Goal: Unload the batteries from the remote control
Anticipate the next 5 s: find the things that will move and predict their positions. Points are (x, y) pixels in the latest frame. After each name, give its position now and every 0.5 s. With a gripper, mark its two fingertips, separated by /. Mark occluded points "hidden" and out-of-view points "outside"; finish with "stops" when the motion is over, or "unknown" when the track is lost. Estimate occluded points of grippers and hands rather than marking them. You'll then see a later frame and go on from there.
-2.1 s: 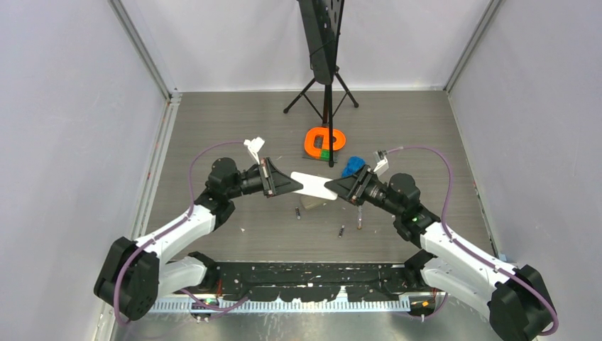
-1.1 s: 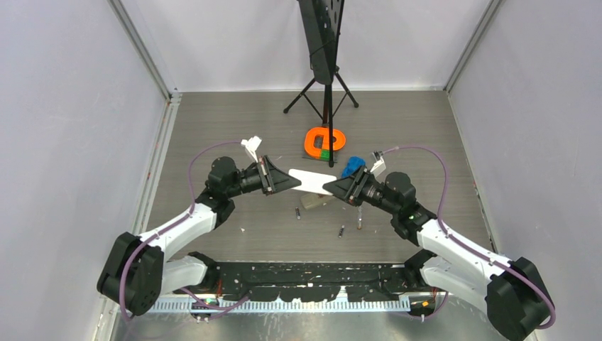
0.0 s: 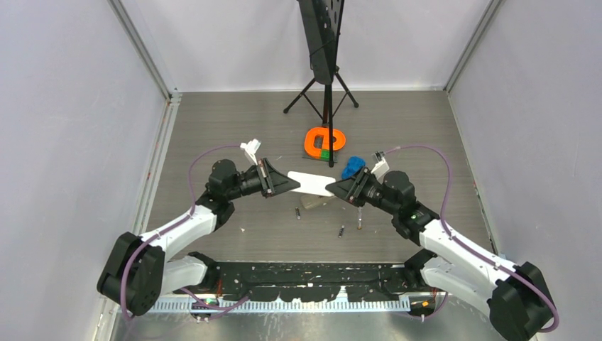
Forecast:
white remote control: (310, 184) (310, 185) (302, 203) (304, 212) (305, 221) (301, 228) stops
white battery cover: (329, 187) (339, 190) (356, 197) (357, 196) (357, 196) (355, 195) (355, 195) (355, 195) hidden hidden hidden
thin clear-handled screwdriver: (359, 216) (359, 216) (359, 216) (359, 216) (359, 216) (359, 216) (359, 216) (361, 212) (337, 207) (323, 214) (317, 217)
green battery: hidden (324, 187) (316, 207) (318, 216) (319, 225) (315, 229) stops
dark green battery: hidden (327, 188) (319, 208) (320, 217) (322, 226) (318, 229) stops
robot's left gripper: (298, 184)/(299, 184) (297, 186)/(299, 185) (291, 203)/(293, 202) (298, 221)/(300, 220) (297, 224)/(299, 222) (284, 231)/(291, 227) (274, 233)/(291, 226) (268, 226)/(289, 220) (281, 210)/(301, 208) (301, 202)/(307, 201) (305, 207)/(306, 208)
robot's right gripper: (328, 186)/(331, 188) (339, 189)/(341, 190) (362, 193)/(362, 194) (366, 203)/(375, 207) (362, 211)/(372, 214) (356, 217)/(366, 218) (358, 216)/(366, 217) (362, 216)/(365, 217) (338, 208)/(340, 208) (314, 225)/(315, 224) (312, 227)/(312, 227)

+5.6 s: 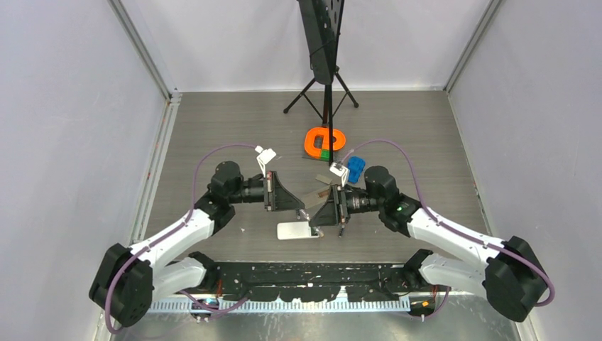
thin clear-handled screwdriver: (309, 221) (307, 203) (306, 193) (305, 190) (304, 189) (305, 189) (322, 201) hidden hidden hidden hidden
robot's left gripper: (303, 205)/(304, 205) (291, 191)/(291, 191) (291, 184)/(291, 184) (293, 182)/(293, 182) (292, 181)/(292, 181) (291, 179)/(291, 179) (277, 193)/(288, 186) (263, 233)/(287, 230) (266, 232)/(287, 231) (270, 231)/(291, 230) (273, 231)/(292, 230)
robot's right gripper: (309, 223)/(313, 221) (317, 199)/(324, 200) (311, 190)/(316, 193) (307, 187)/(309, 189) (307, 186)/(308, 188) (306, 187)/(306, 187) (327, 197)/(329, 197) (338, 227)/(342, 226) (327, 228)/(331, 227) (323, 221)/(327, 220) (322, 222)/(326, 221)

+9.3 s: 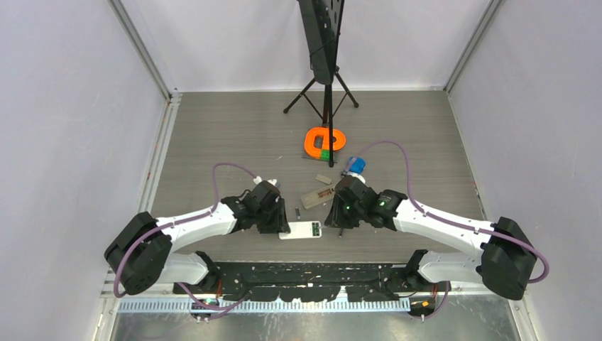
green battery: (314, 229) (315, 229) (315, 229) (315, 229) (315, 229) (315, 230) (314, 230) (311, 218) stops

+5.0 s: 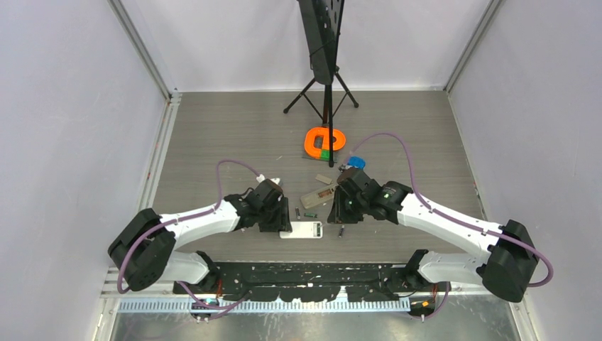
dark green battery: (319, 230) (319, 230) (319, 230) (319, 230) (319, 230) (319, 230) (319, 230) (319, 230) (318, 230) (317, 230) (312, 241)

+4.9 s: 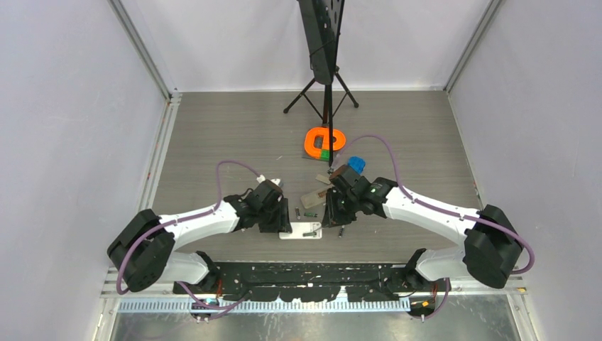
thin clear-handled screwdriver: (322, 226) (323, 226) (336, 225) (345, 219) (342, 216) (345, 214) (358, 206) (362, 205) (362, 202) (362, 200) (363, 197)
dark green battery: (309, 234) (322, 265) stops
robot's left gripper: (280, 231)/(291, 230) (280, 230)/(292, 230) (279, 230)/(294, 230) (274, 225)/(293, 225) (268, 229)/(287, 230) (270, 234)/(286, 235) (268, 234)/(285, 235) (267, 234)/(285, 234) (269, 232)/(286, 233) (265, 230)/(284, 231) (264, 228)/(283, 229)
robot's right gripper: (323, 226)/(327, 226) (325, 225)/(328, 224) (333, 226)/(337, 226) (349, 212)/(353, 213) (344, 212)/(348, 213) (343, 211)/(346, 211) (359, 204)/(363, 205) (366, 203)/(370, 204) (373, 199)/(376, 201) (370, 195)/(372, 198) (362, 201)/(364, 203)

